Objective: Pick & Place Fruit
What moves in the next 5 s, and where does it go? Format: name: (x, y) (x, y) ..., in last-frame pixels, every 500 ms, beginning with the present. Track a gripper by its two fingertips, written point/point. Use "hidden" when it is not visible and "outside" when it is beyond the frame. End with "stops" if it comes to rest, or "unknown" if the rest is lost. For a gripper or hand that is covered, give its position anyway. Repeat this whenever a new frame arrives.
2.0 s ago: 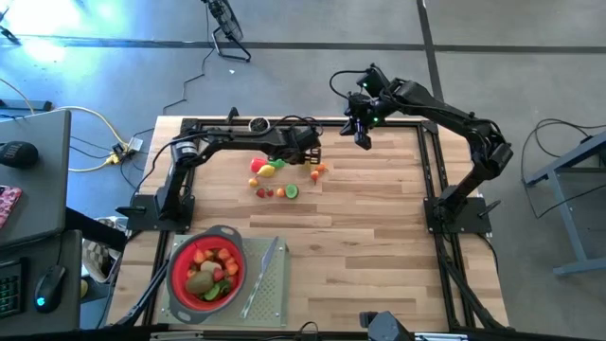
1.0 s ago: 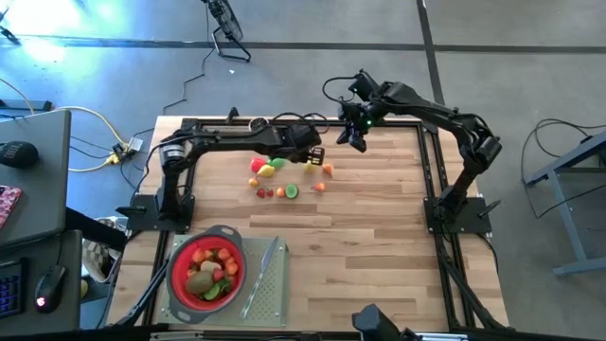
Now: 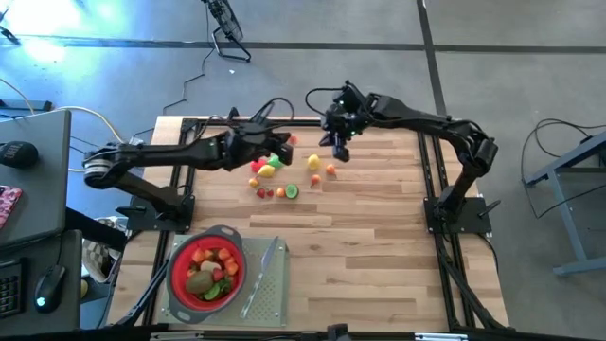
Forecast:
yellow lemon: (313, 162) (313, 163) (314, 163) (309, 159) (305, 163) (303, 164) (302, 163) (298, 160) stops
robot's left gripper: (290, 134)/(290, 134) (277, 138)/(277, 138) (279, 145)/(279, 145) (271, 145)/(271, 145) (266, 140)/(266, 140) stops
robot's right gripper: (321, 145)/(321, 144) (311, 143)/(311, 143) (306, 153)/(306, 153) (304, 160)/(304, 159) (305, 156)/(306, 156) (305, 156)/(306, 156) (305, 156)/(305, 156) (305, 156)/(305, 156) (305, 153)/(305, 153) (305, 153)/(305, 153) (305, 155)/(307, 147)

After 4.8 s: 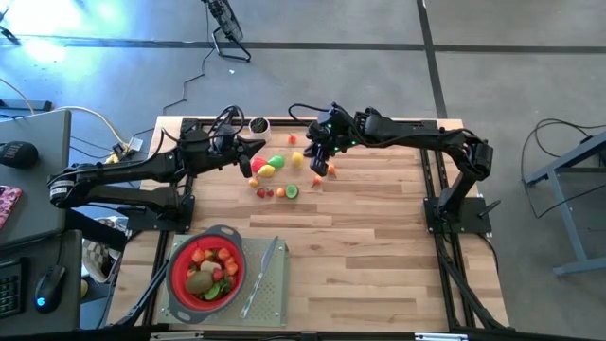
yellow lemon: (297, 159) (301, 157) (306, 157) (312, 159) (318, 159) (324, 160) (328, 161) (328, 162) (322, 157) (306, 143) (295, 122)
robot's right gripper: (305, 154)/(306, 152) (304, 156)/(310, 140) (303, 151)/(313, 135) (297, 153)/(309, 142) (308, 160)/(320, 150) (317, 161)/(331, 152) (323, 163)/(334, 157) (324, 163)/(333, 157) (318, 160)/(326, 154) (302, 142)/(308, 136) (292, 125)/(296, 116)

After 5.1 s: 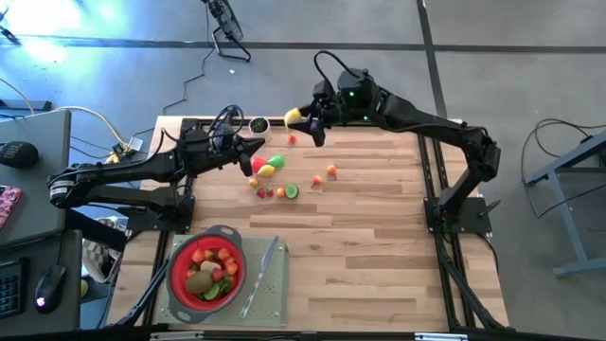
yellow lemon: (293, 117) (288, 126) (285, 135) (282, 147) (282, 153) (283, 156) (284, 158) (284, 161) stops
robot's left gripper: (265, 140)/(265, 140) (265, 129)/(265, 129) (266, 132)/(265, 134) (270, 146)/(265, 147) (272, 151)/(267, 156) (278, 152)/(272, 159) (280, 157)/(276, 166) (285, 159)/(283, 167) (295, 159)/(294, 168) (298, 163)/(296, 172) (298, 167)/(296, 172)
robot's right gripper: (290, 125)/(294, 116) (285, 132)/(288, 120) (284, 140)/(285, 127) (281, 160)/(281, 145) (280, 160)/(280, 146) (281, 163)/(282, 148) (283, 168)/(283, 153) stops

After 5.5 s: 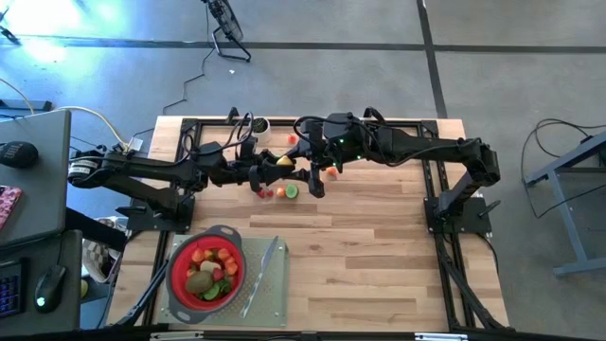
yellow lemon: (285, 165) (285, 165) (285, 165) (283, 169) (266, 178) (240, 189) (227, 223) (215, 258) (213, 278) (217, 289) (218, 291)
robot's left gripper: (298, 167)/(296, 172) (298, 167)/(296, 172) (298, 167)/(296, 172) (297, 168)/(295, 173) (281, 170)/(274, 174) (254, 189)/(247, 193) (229, 224)/(227, 233) (217, 271)/(219, 281) (213, 273)/(215, 283) (209, 265)/(213, 277) (221, 262)/(220, 274)
robot's right gripper: (283, 171)/(283, 155) (283, 172)/(283, 156) (283, 171)/(283, 153) (291, 171)/(291, 144) (319, 150)/(322, 120) (317, 144)/(323, 116) (316, 138)/(324, 110) (318, 130)/(327, 102) stops

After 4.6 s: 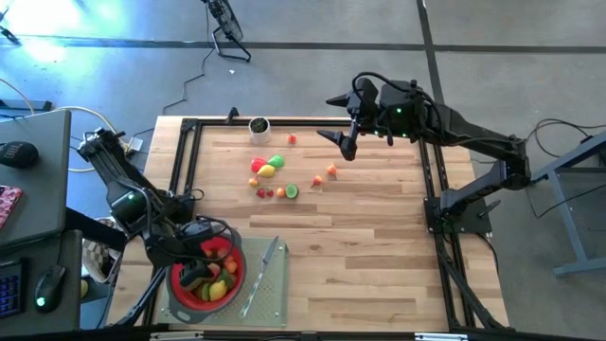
robot's left gripper: (210, 265)/(213, 276) (225, 254)/(223, 266) (228, 210)/(227, 221) (228, 182)/(231, 193) (233, 151)/(239, 161) (229, 138)/(238, 147) stops
robot's right gripper: (318, 130)/(327, 103) (318, 130)/(327, 103) (319, 132)/(328, 105) (320, 129)/(329, 103) (325, 124)/(335, 99) (326, 140)/(337, 119) (325, 157)/(338, 141) (328, 170)/(340, 154) (326, 174)/(338, 159) (334, 182)/(343, 167) (330, 180)/(336, 168)

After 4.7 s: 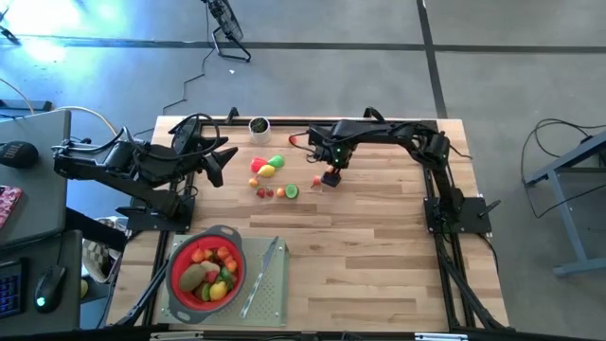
small orange-red peach: (331, 170) (331, 170) (331, 170) (331, 170) hidden hidden hidden (319, 166) (308, 142) (306, 137) (305, 136)
robot's left gripper: (229, 139)/(238, 148) (229, 139)/(238, 149) (230, 140)/(238, 149) (230, 140)/(238, 149) (230, 140)/(238, 149) (229, 141)/(238, 150) (229, 141)/(238, 150) (229, 141)/(238, 150) (229, 141)/(238, 150) (242, 169)/(247, 178) (239, 215)/(239, 216)
robot's right gripper: (334, 181)/(341, 168) (329, 180)/(336, 167) (328, 176)/(336, 164) (329, 178)/(337, 166) (328, 176)/(333, 167) (329, 174)/(332, 170) (326, 177)/(329, 172) (318, 153)/(321, 149) (304, 137)/(306, 132) stops

